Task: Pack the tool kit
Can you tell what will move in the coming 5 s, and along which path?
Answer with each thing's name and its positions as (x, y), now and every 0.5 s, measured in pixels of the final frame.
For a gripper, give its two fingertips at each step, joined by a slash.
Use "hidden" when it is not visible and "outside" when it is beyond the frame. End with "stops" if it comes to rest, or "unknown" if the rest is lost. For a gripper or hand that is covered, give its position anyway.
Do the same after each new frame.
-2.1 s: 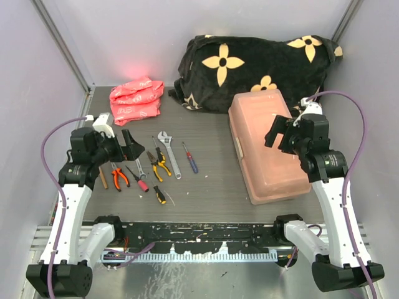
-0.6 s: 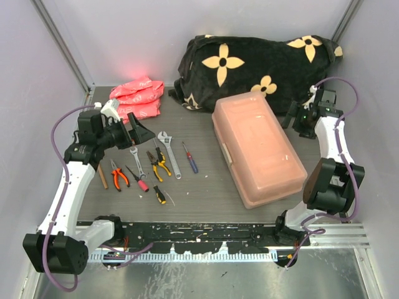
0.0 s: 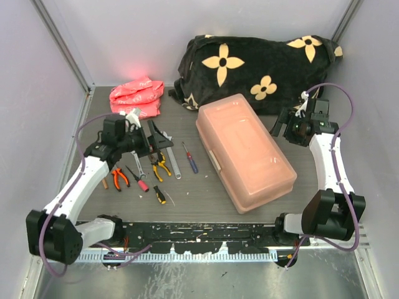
pink plastic toolbox: (245, 154) (238, 155) (231, 156) (228, 156) (226, 155) (224, 155) (223, 154) (223, 154) (223, 154) (224, 154) (226, 154)
robot's left gripper: (158, 150)/(172, 143) (184, 141)/(199, 134) (194, 128)/(208, 121) (183, 134)/(198, 127) (172, 162)/(187, 157) (174, 169)/(189, 163) (167, 156)/(180, 147) (180, 151)/(190, 142) (188, 151)/(194, 142) (189, 160)/(195, 152) (193, 158)/(197, 150)
robot's right gripper: (270, 134)/(289, 140) (263, 140)/(282, 146) (261, 146)/(280, 152) (264, 128)/(284, 135) (259, 128)/(278, 135) (248, 118)/(267, 124) (230, 108)/(250, 108) (211, 145)/(231, 143) (215, 145)/(236, 144) (217, 142)/(236, 142) (219, 142)/(238, 142)

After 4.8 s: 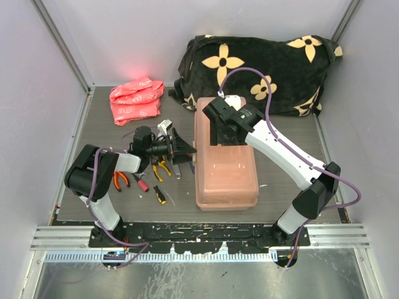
pink plastic toolbox: (225, 154) (229, 154) (232, 154) (233, 154) (234, 154) stops
robot's left gripper: (192, 159)/(196, 150) (197, 160)/(200, 152) (200, 162)/(202, 153) (201, 161)/(203, 152) (203, 160)/(204, 150) stops

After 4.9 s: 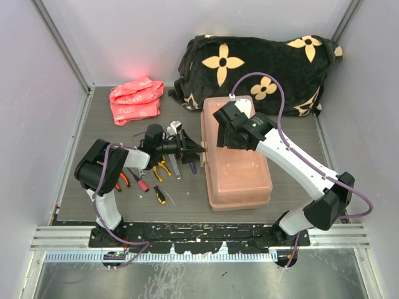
robot's left gripper: (202, 157)/(205, 150) (201, 155)/(203, 146) (198, 156)/(199, 147) (188, 152)/(188, 145) (196, 162)/(198, 155) (200, 158)/(201, 150) (198, 150)/(197, 142) (181, 140)/(180, 132) (195, 160)/(197, 153) (199, 159)/(201, 152) (200, 155)/(201, 146)

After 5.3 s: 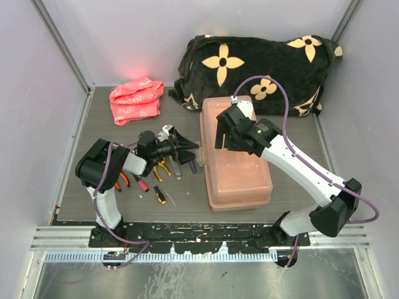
robot's left gripper: (198, 155)/(198, 145) (197, 148)/(196, 139) (195, 155)/(196, 141) (198, 158)/(199, 144) (201, 156)/(200, 141) (200, 156)/(199, 140) (193, 148)/(190, 133) (169, 133)/(165, 119) (179, 136)/(183, 127) (198, 145)/(208, 136) (204, 143)/(215, 135)
robot's right gripper: (221, 145)/(241, 147) (221, 145)/(241, 147) (221, 146)/(245, 147) (221, 146)/(245, 147) (221, 146)/(246, 148) (221, 146)/(246, 148) (221, 146)/(245, 148) (221, 145)/(246, 147) (247, 123)/(273, 128) (277, 148)/(302, 155) (268, 167)/(291, 173)

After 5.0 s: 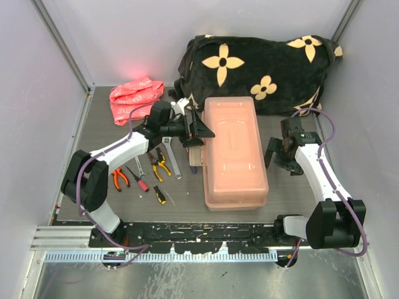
pink plastic toolbox: (233, 154) (234, 154) (234, 154) (234, 154) (235, 154) (235, 154) (236, 154) (236, 154) (236, 154) (238, 154) (241, 153)
robot's left gripper: (204, 143)/(215, 135) (211, 136)/(220, 127) (180, 114)/(192, 106) (191, 133)/(207, 130) (198, 134)/(213, 131) (206, 131)/(220, 129) (209, 135)/(222, 132) (183, 116)/(196, 108) (201, 131)/(216, 127) (206, 130)/(221, 127) (219, 134)/(233, 134)
robot's right gripper: (268, 167)/(290, 174) (266, 175)/(289, 182) (267, 176)/(290, 184) (281, 169)/(303, 180) (282, 177)/(303, 188) (271, 182)/(291, 192) (267, 180)/(287, 191) stops

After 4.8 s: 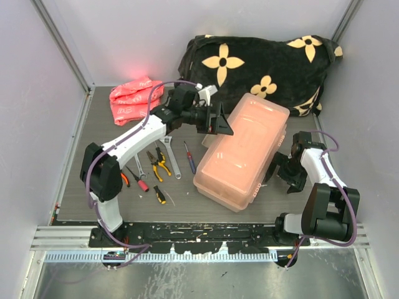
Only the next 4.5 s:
pink plastic toolbox: (241, 153) (241, 153) (242, 153) (243, 153) (250, 151) (250, 151) (247, 151) (240, 149) (235, 148) (241, 149)
robot's left gripper: (218, 132)/(232, 132) (206, 122)/(220, 119) (201, 122)/(216, 120) (205, 132)/(222, 134) (222, 132)/(237, 137) (230, 137)/(243, 142) (235, 145)/(246, 145) (238, 143)/(240, 142) (236, 135)/(238, 134) (235, 134)/(239, 132)
robot's right gripper: (267, 181)/(287, 192) (267, 181)/(287, 192) (267, 181)/(287, 192) (267, 181)/(287, 192) (268, 182)/(289, 193) (268, 182)/(288, 193) (269, 180)/(289, 191) (274, 171)/(295, 182) (279, 146)/(301, 157) (282, 136)/(305, 148)

